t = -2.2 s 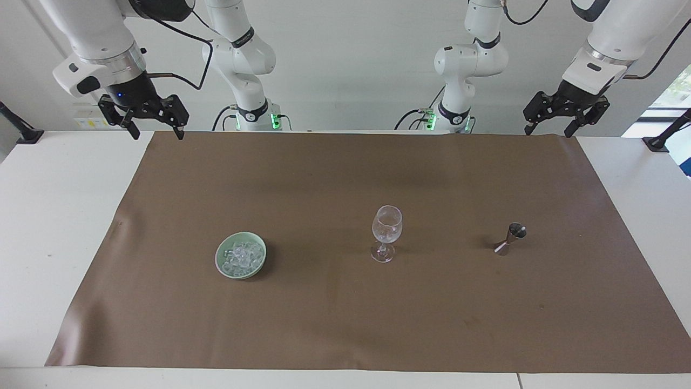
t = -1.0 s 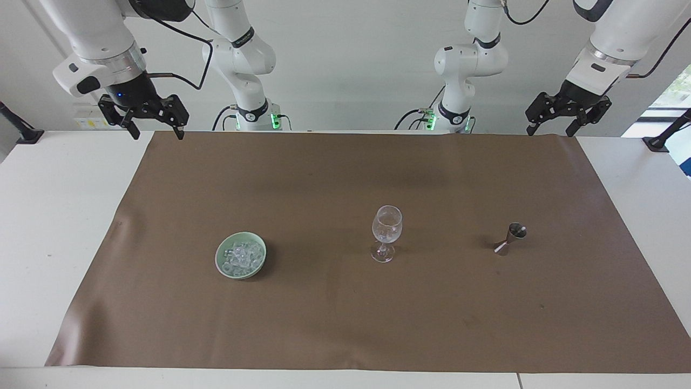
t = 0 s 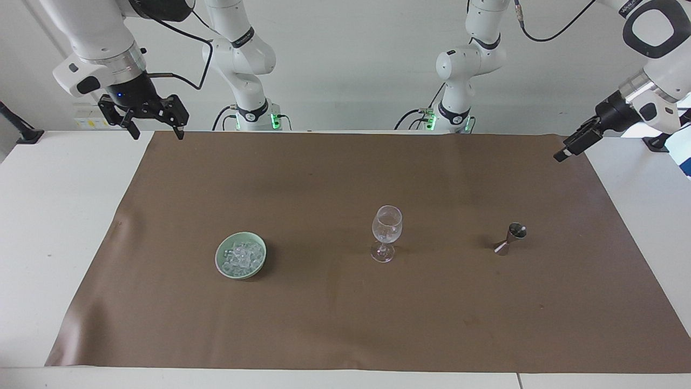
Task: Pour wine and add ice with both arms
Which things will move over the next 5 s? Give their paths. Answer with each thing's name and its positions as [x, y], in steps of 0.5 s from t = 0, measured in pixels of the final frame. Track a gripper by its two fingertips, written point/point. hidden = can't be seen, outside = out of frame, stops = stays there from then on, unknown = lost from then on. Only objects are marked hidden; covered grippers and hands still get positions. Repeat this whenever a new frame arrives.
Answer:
robot's left gripper: [558, 158]/[567, 144] [566, 183]/[555, 162] [576, 208]/[555, 183] [564, 221]/[538, 198] [549, 233]/[524, 211] [540, 240]/[514, 219] [530, 245]/[504, 224] [524, 249]/[498, 228] [521, 252]/[495, 231] [518, 251]/[497, 235] [514, 250]/[500, 238]

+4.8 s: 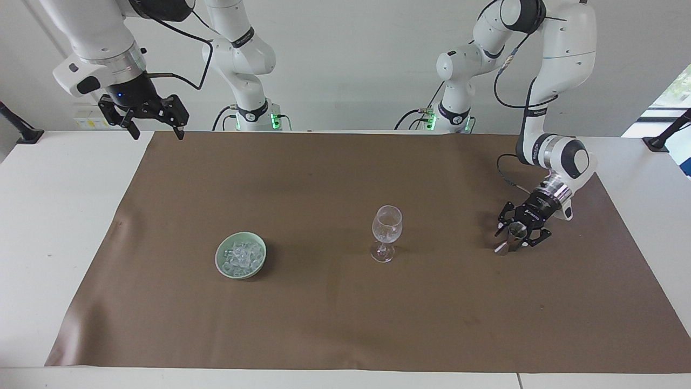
metal jigger: [510, 239] [510, 239] [508, 238] [507, 238] [499, 235] [481, 229] [461, 222] [443, 218] [428, 216] [421, 215] [415, 215]
robot's left gripper: [515, 251]/[499, 237] [511, 249]/[502, 241] [509, 247]/[503, 243] [507, 247]/[501, 242] [500, 248]/[493, 243] [481, 241]/[475, 235] [462, 232]/[456, 226] [446, 229]/[440, 224] [427, 227]/[421, 221] [423, 226]/[417, 221] [416, 226]/[411, 221]

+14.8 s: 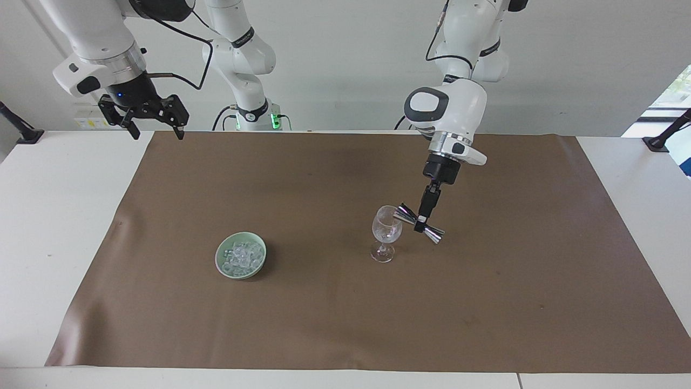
metal jigger: [420, 224] [419, 224] [420, 224] [420, 224] [420, 224] [416, 223] [416, 223] [416, 223] [419, 224] [423, 225] [437, 217]
robot's left gripper: [419, 231]/[419, 231] [418, 231]/[419, 231] [418, 232]/[419, 232] [419, 232]/[420, 232] [419, 232]/[420, 232] [415, 230]/[416, 230] [415, 230]/[416, 230] [415, 231]/[416, 231] [417, 232]/[419, 232] [426, 232]/[425, 231] [440, 225]/[436, 224]

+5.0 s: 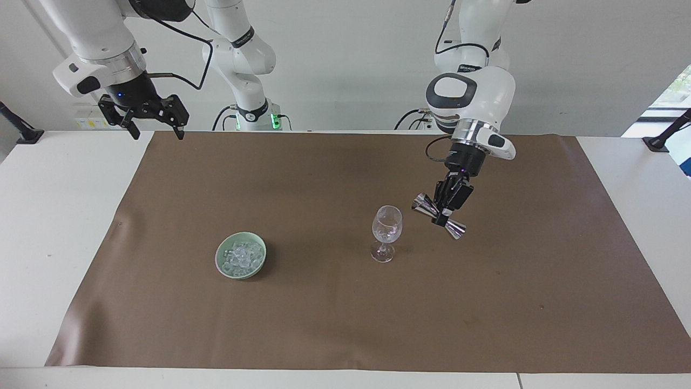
metal jigger: [438, 216] [457, 213] [473, 213] [494, 211] [505, 223] [511, 231] [513, 231] [519, 233] stops
robot's left gripper: [442, 225]/[438, 224] [460, 224]/[454, 221] [476, 224]/[468, 219] [501, 223]/[494, 217] [502, 238]/[496, 232] [510, 242]/[503, 236] [519, 244]/[513, 238] stops

